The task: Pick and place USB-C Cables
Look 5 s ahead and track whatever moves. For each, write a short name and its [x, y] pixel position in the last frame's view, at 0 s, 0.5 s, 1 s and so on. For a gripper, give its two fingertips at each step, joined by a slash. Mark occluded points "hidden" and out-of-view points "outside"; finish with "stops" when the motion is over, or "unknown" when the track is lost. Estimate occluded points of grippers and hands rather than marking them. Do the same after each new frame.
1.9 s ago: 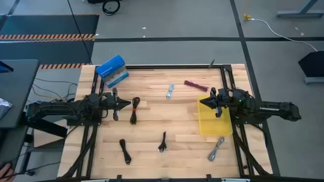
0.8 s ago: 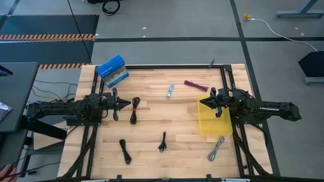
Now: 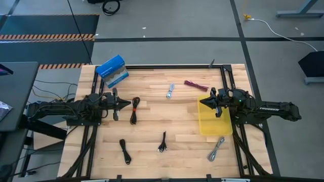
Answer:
robot's left gripper: [131, 102]/[131, 103] [131, 102]/[131, 103] [131, 102]/[131, 103] [127, 91]/[126, 91] [126, 90]/[126, 90] [145, 82]/[145, 82] [157, 73]/[157, 74] [159, 68]/[159, 69] [159, 57]/[159, 58] [151, 67]/[152, 69] [155, 69]/[159, 74]
robot's right gripper: [200, 101]/[200, 101] [200, 101]/[200, 101] [200, 101]/[200, 101] [200, 101]/[200, 101] [200, 100]/[200, 100] [232, 75]/[232, 75] [197, 61]/[197, 60] [173, 62]/[173, 62] [175, 49]/[175, 49] [175, 67]/[176, 66] [191, 84]/[193, 82]

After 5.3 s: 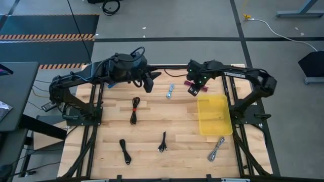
maroon coiled cable: [196, 86] [196, 86] [196, 86] [196, 86] [196, 87] [197, 87] [201, 92] [205, 96] [208, 100] [209, 106] [208, 113]
robot's left gripper: [158, 69]/[161, 73] [159, 75]/[162, 79] [160, 78]/[162, 82] [160, 80]/[163, 84] [161, 83]/[163, 87] [160, 83]/[163, 87] [160, 84]/[162, 88] [159, 82]/[161, 88] [159, 82]/[161, 88] [158, 83]/[160, 89] [159, 85]/[160, 91]
robot's right gripper: [192, 90]/[194, 88] [194, 92]/[196, 89] [196, 88]/[198, 85] [194, 87]/[197, 82] [199, 93]/[202, 88] [200, 92]/[201, 91] [198, 90]/[198, 89] [205, 94]/[205, 94] [214, 107]/[214, 107] [210, 114]/[211, 114] [210, 114]/[213, 114]

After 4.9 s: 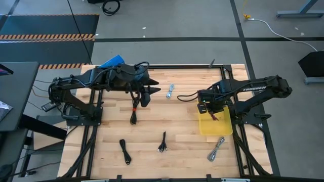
maroon coiled cable: [209, 111] [206, 119] stops
gray coiled cable: [216, 149] [216, 149] [216, 149] [216, 149] [216, 149] hidden hidden hidden [218, 152] [218, 152] [214, 128]
robot's left gripper: [159, 84]/[160, 90] [156, 89]/[158, 95] [156, 89]/[158, 95] [156, 89]/[159, 94] [154, 90]/[157, 94] [154, 93]/[157, 97] [154, 97]/[156, 102] [153, 101]/[156, 106] [153, 101]/[156, 105] [154, 98]/[156, 103] [158, 96]/[160, 102]
robot's right gripper: [210, 114]/[213, 114] [205, 119]/[211, 118] [202, 133]/[206, 130] [208, 139]/[209, 134] [217, 147]/[215, 141] [217, 152]/[214, 146] [218, 159]/[214, 151] [215, 155]/[213, 150] [216, 157]/[216, 157] [213, 151]/[213, 150] [210, 124]/[210, 124]

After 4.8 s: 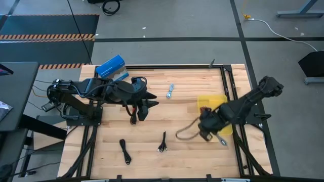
gray coiled cable: [216, 135] [214, 126] [214, 122] [213, 119] stops
robot's left gripper: [157, 97]/[159, 103] [159, 98]/[159, 105] [159, 100]/[159, 106] [158, 99]/[160, 106] [155, 90]/[159, 93] [141, 93]/[145, 96] [138, 104]/[142, 108] [132, 114]/[137, 117] [129, 114]/[134, 115] [132, 113]/[137, 114] [133, 117]/[136, 118]
robot's right gripper: [212, 132]/[212, 131] [207, 118]/[207, 118] [210, 117]/[210, 117] [208, 116]/[214, 114] [196, 112]/[201, 109] [197, 106]/[201, 101] [203, 97]/[206, 91] [204, 95]/[208, 90] [201, 93]/[205, 89] [199, 92]/[203, 88] [199, 90]/[204, 86]

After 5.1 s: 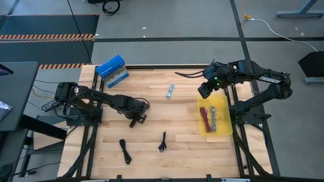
black cable with red strap: [139, 115] [165, 102] [171, 91] [172, 89] [179, 91] [197, 97] [213, 110] [214, 117] [215, 120] stops
robot's left gripper: [136, 118]/[137, 118] [161, 106]/[162, 107] [169, 96]/[169, 96] [172, 94]/[172, 95] [164, 94]/[166, 96] [157, 91]/[160, 96] [160, 91]/[163, 95] [161, 95]/[164, 100] [162, 94]/[165, 99] [158, 83]/[163, 86] [166, 85]/[171, 88]
robot's right gripper: [199, 89]/[204, 86] [193, 84]/[197, 81] [181, 81]/[182, 77] [174, 79]/[175, 74] [168, 80]/[168, 80] [197, 91]/[197, 90] [211, 102]/[211, 102] [209, 109]/[210, 109] [211, 111]/[215, 110] [204, 108]/[209, 104] [201, 94]/[204, 90]

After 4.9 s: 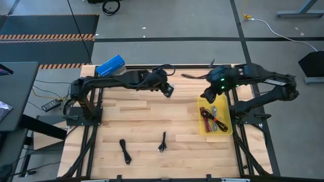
white coiled cable: [170, 91] hidden hidden hidden hidden hidden hidden [188, 82] [196, 77] [197, 79] [193, 72]
robot's left gripper: [165, 83]/[169, 86] [166, 88]/[171, 90] [167, 90]/[171, 92] [166, 91]/[171, 94] [165, 92]/[169, 95] [166, 93]/[169, 95] [168, 96]/[170, 97] [179, 89]/[181, 90] [189, 78]/[191, 80] [196, 85]/[197, 87] [189, 74]/[191, 76]
robot's right gripper: [200, 97]/[204, 93] [202, 92]/[204, 88] [198, 92]/[201, 88] [196, 92]/[199, 89] [197, 93]/[200, 90] [197, 94]/[200, 91] [197, 94]/[200, 90] [198, 92]/[201, 89] [206, 75]/[207, 71] [199, 76]/[200, 71] [207, 75]/[207, 71]

